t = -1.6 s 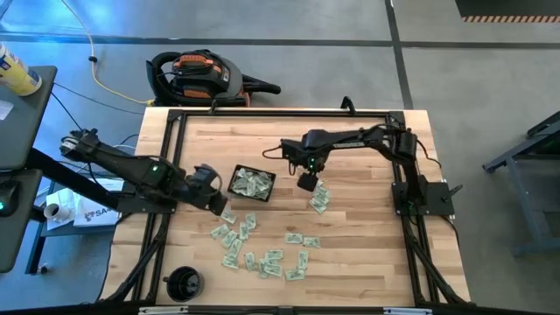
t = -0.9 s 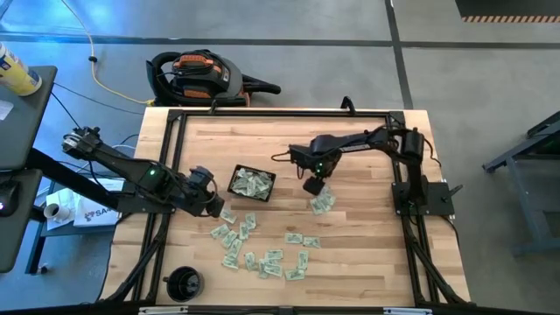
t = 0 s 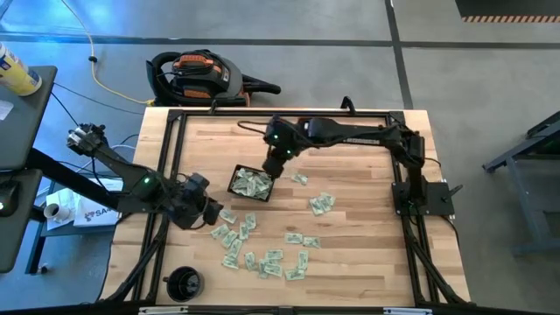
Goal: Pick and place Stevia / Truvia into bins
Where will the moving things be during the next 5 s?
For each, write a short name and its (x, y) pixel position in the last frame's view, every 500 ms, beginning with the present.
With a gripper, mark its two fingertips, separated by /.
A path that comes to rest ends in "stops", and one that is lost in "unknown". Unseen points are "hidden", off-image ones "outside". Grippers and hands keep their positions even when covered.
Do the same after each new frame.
green sweetener packet: (300, 179) hidden hidden hidden hidden hidden (257, 182) stops
robot's left gripper: (217, 203)/(224, 207) (215, 209)/(220, 213) (215, 209)/(221, 214) (214, 208)/(220, 212) (213, 208)/(220, 212) (214, 208)/(220, 213) (215, 207)/(221, 212) (210, 202)/(217, 209) (230, 210)/(231, 220) (229, 209)/(228, 219) (225, 212)/(225, 214)
robot's right gripper: (272, 160)/(272, 160) (294, 173)/(296, 169) (293, 179)/(298, 168) (299, 182)/(299, 181) (254, 160)/(254, 159) (252, 182)/(254, 179) (299, 171)/(301, 160) (309, 193)/(313, 183) (302, 185)/(304, 174) (302, 175)/(304, 164) (303, 167)/(304, 157)

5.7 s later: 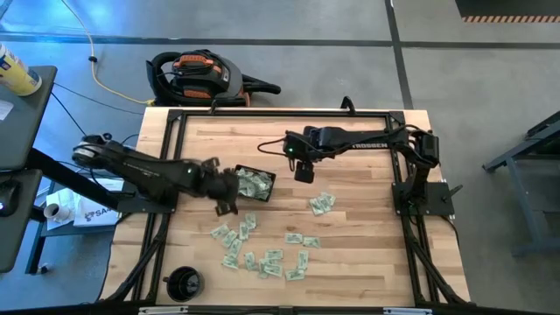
green sweetener packet: (323, 203) (323, 203) (323, 203) (323, 203) (323, 203) (323, 203) (323, 203) (323, 203) (323, 203) (323, 203) (323, 218)
green sweetener packet: (327, 199) (327, 199) (327, 199) (327, 199) (327, 199) (327, 199) (327, 199) (327, 199) (327, 199) (327, 199) (324, 210)
robot's left gripper: (231, 185)/(231, 186) (240, 178)/(242, 183) (221, 205)/(223, 215) (218, 222)/(221, 233) (216, 226)/(218, 237) (213, 220)/(213, 221) (238, 186)/(238, 187) (244, 181)/(244, 184) (249, 170)/(252, 181) (238, 185)/(240, 195) (234, 191)/(238, 201)
robot's right gripper: (300, 163)/(303, 153) (302, 164)/(305, 153) (298, 163)/(300, 153) (297, 166)/(299, 156) (297, 167)/(300, 157) (296, 166)/(299, 155) (296, 163)/(299, 153) (299, 164)/(301, 154) (297, 166)/(299, 155) (321, 193)/(323, 184) (329, 211)/(330, 201)

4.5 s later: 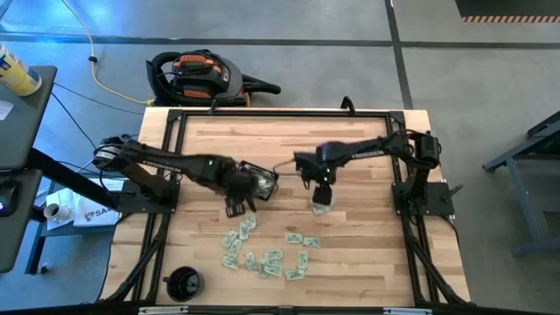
green sweetener packet: (323, 203) (323, 218) (323, 233) stops
green sweetener packet: (327, 199) (324, 210) (321, 221) (319, 220) (318, 215) hidden hidden hidden hidden (263, 180) (263, 180)
robot's left gripper: (238, 185)/(240, 195) (234, 191)/(238, 201) (235, 193)/(240, 203) (236, 192)/(240, 202) (236, 192)/(240, 202) (236, 192)/(240, 201) (217, 182)/(224, 191) (202, 181)/(210, 189) (205, 188)/(213, 196) (216, 192)/(223, 200) (216, 191)/(223, 199)
robot's right gripper: (321, 193)/(323, 184) (329, 211)/(330, 201) (324, 205)/(326, 196) (327, 224)/(326, 214) (324, 216)/(324, 210) (323, 211)/(323, 210) (276, 183)/(276, 183) (267, 185)/(268, 180) (303, 190)/(303, 177) (316, 204)/(312, 192) (315, 204)/(313, 197)

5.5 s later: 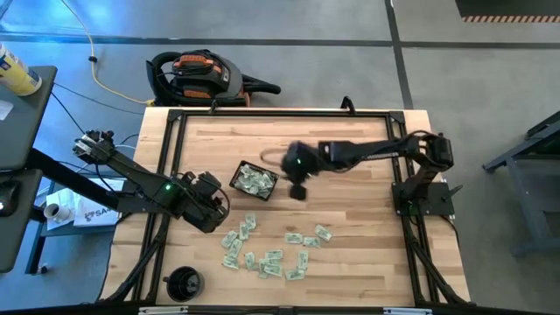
green sweetener packet: (229, 239) (229, 239) (229, 239) hidden hidden hidden hidden hidden (254, 169) stops
robot's left gripper: (216, 191)/(223, 199) (217, 196)/(224, 204) (211, 204)/(218, 211) (220, 228)/(231, 234) (223, 232)/(230, 237) (211, 215)/(212, 216) (248, 177)/(248, 178) (245, 182)/(253, 191) (235, 209)/(244, 218) (219, 168)/(226, 174) (233, 175)/(235, 176)
robot's right gripper: (287, 181)/(287, 181) (256, 185)/(257, 182) (285, 177)/(285, 169) (310, 191)/(312, 180) (312, 192)/(316, 180) (312, 181)/(317, 170) (315, 168)/(321, 157) (328, 198)/(330, 186) (323, 218)/(327, 207) (294, 172)/(301, 164) (271, 169)/(273, 163)

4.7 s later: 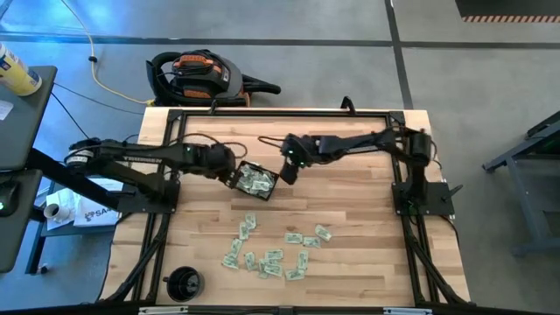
black rectangular bin: (255, 180) (260, 190) (258, 194) (258, 195) (269, 195) (286, 195) stops
green sweetener packet: (260, 180) (265, 190) (264, 194) (263, 194) (274, 194) (291, 193) stops
green sweetener packet: (251, 179) (256, 188) (255, 193) (255, 194) (266, 195) (282, 195) (286, 195) (286, 195) hidden (286, 195) (286, 195)
green sweetener packet: (248, 175) (254, 183) (251, 189) (250, 190) (261, 190) (277, 191) (281, 191) (281, 191) hidden (281, 191) (281, 191)
green sweetener packet: (261, 184) (266, 193) (265, 196) (264, 197) (275, 196) (292, 196) stops
green sweetener packet: (263, 180) (268, 190) (266, 193) (266, 193) (277, 193) (294, 192) stops
green sweetener packet: (254, 169) (255, 171) (255, 171) (255, 171) (255, 171) (255, 171) hidden hidden hidden (283, 190) (283, 190)
robot's left gripper: (225, 169)/(230, 172) (240, 184)/(240, 184) (238, 201)/(239, 201) (241, 193)/(242, 194) (234, 197)/(235, 198) (249, 173)/(251, 175) (249, 165)/(258, 172) (251, 167)/(252, 168) (286, 177)/(286, 177) (279, 192)/(284, 202) (244, 199)/(252, 213)
robot's right gripper: (285, 168)/(291, 159) (272, 178)/(273, 174) (274, 183)/(275, 178) (293, 154)/(296, 148) (308, 169)/(310, 163) (310, 173)/(313, 166) (320, 161)/(322, 155) (329, 148)/(332, 143) (341, 141)/(346, 135) (337, 181)/(339, 174) (331, 225)/(333, 218)

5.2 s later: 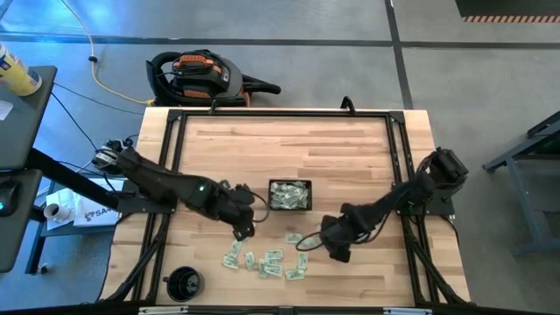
robot's left gripper: (242, 205)/(250, 219) (220, 212)/(229, 225) (210, 217)/(221, 228) (206, 219)/(217, 229) (224, 230)/(234, 237) (242, 212)/(253, 218) (245, 216)/(249, 220) (258, 202)/(258, 203) (250, 202)/(261, 213) (252, 206)/(255, 210) (276, 195)/(277, 196)
robot's right gripper: (338, 239)/(339, 232) (326, 240)/(329, 224) (324, 232)/(326, 222) (322, 212)/(322, 212) (299, 196)/(301, 190) (317, 193)/(324, 179) (319, 193)/(328, 179) (324, 191)/(332, 177) (325, 190)/(333, 176) (327, 190)/(335, 176) (335, 187)/(343, 173)

